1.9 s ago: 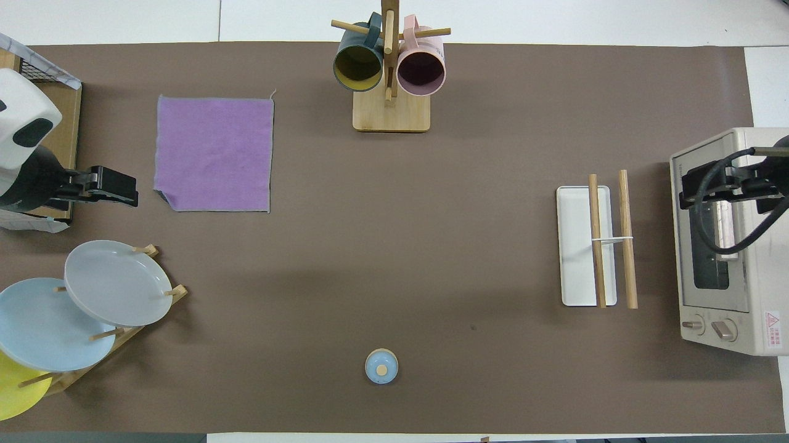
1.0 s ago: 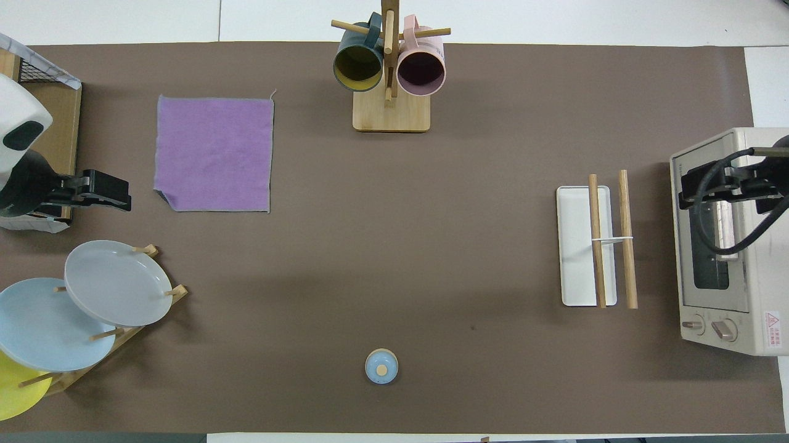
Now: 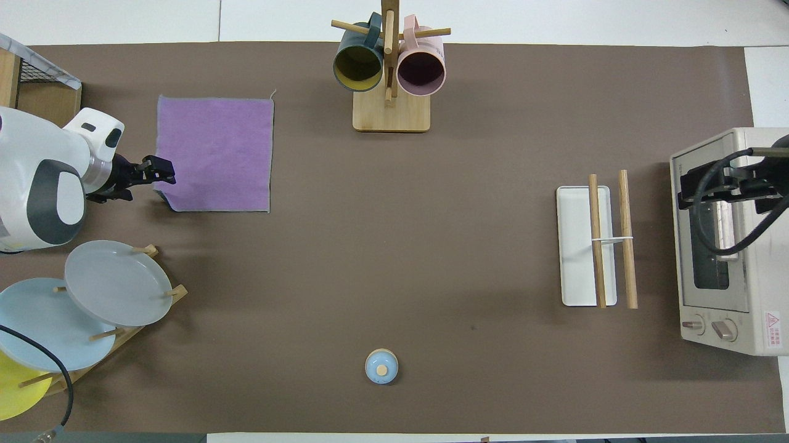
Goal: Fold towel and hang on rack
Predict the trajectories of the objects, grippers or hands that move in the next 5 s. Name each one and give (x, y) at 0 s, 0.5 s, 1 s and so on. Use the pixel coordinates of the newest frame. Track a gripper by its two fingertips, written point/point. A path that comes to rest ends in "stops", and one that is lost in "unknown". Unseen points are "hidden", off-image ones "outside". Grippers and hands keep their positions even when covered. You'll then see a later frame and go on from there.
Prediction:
purple and grey towel: (215, 154) (215, 154) (215, 154) (215, 154) (215, 154) (215, 152) (252, 162) (269, 171) stops
robot's left gripper: (169, 178)/(129, 194) (166, 175)/(135, 191) (165, 179)/(142, 192) (159, 187)/(153, 190) (156, 188)/(156, 189) (151, 176)/(151, 176) (259, 179)/(259, 179) (296, 201)/(294, 201) (307, 192)/(270, 190) (274, 183)/(236, 193) (279, 196)/(245, 209)

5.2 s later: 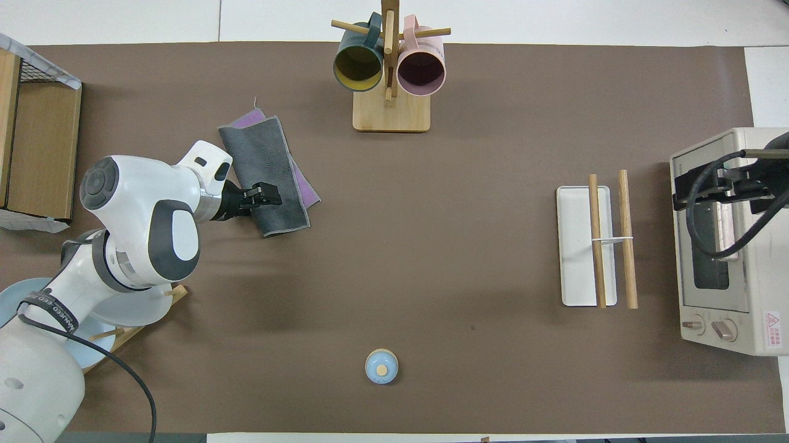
purple and grey towel: (270, 172) (272, 171) (272, 171) (274, 170) (278, 193) (308, 191) (364, 206) (389, 216) stops
robot's left gripper: (277, 197)/(247, 208) (271, 200)/(258, 205) (264, 204)/(263, 205) (267, 193)/(267, 193) (267, 177)/(266, 178) (304, 173)/(303, 175) (348, 175)/(349, 176) (380, 189)/(381, 191) stops
robot's right gripper: (752, 204)/(679, 201) (752, 204)/(679, 201) (752, 204)/(679, 201) (752, 204)/(679, 201) (752, 204)/(679, 201) (752, 204)/(679, 201) (752, 204)/(679, 201) (752, 203)/(679, 201) (726, 199)/(657, 196) (654, 202)/(604, 170) (576, 204)/(563, 135)

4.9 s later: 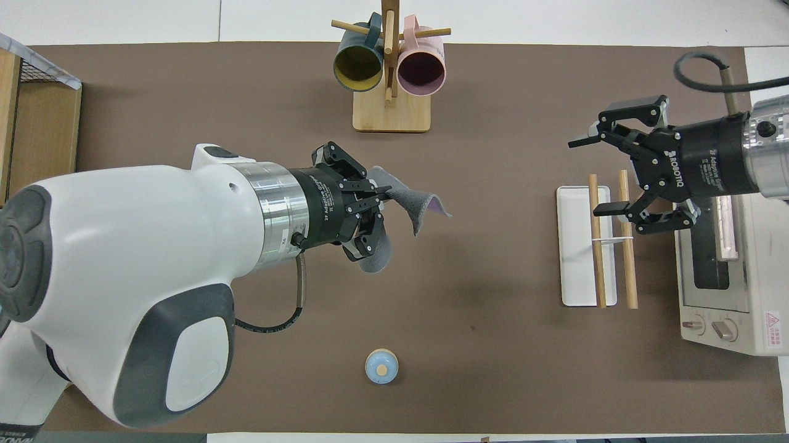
purple and grey towel: (394, 215) (394, 214) (393, 212) (393, 212) (393, 212) (391, 214) (410, 201) (432, 248) (506, 266) (573, 259) (606, 249)
robot's left gripper: (383, 190)/(384, 191) (382, 189)/(383, 190) (382, 186)/(383, 188) (382, 185)/(383, 186) (382, 185)/(383, 186) (382, 185)/(383, 186) (383, 184)/(385, 188) (365, 157)/(390, 214) (315, 130)/(332, 197) (235, 144)/(215, 201) (153, 155)/(101, 187)
robot's right gripper: (593, 206)/(571, 144) (495, 226)/(495, 156) (456, 258)/(455, 190) (412, 254)/(413, 188) (404, 240)/(408, 176) (389, 212)/(390, 190) (403, 192)/(403, 190) (422, 230)/(421, 229) (513, 253)/(512, 252) (586, 238)/(584, 238) (637, 229)/(636, 229)

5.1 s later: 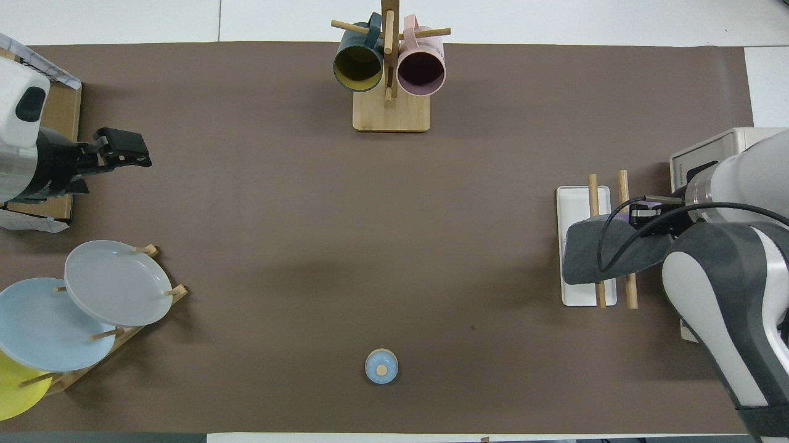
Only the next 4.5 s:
robot's left gripper: (142, 158)/(84, 184) (115, 182)/(44, 189) (138, 187)/(68, 188) (137, 189)/(68, 191) (133, 188)/(66, 191) (131, 188)/(63, 191) (122, 187)/(55, 190) stops
robot's right gripper: (644, 229)/(643, 229) (666, 238)/(664, 238) (675, 239)/(655, 239) (702, 238)/(645, 237) (740, 225)/(676, 222) (768, 225)/(698, 222) (750, 211)/(681, 211) (761, 207)/(691, 205) (766, 204)/(695, 202) (768, 201)/(696, 200)

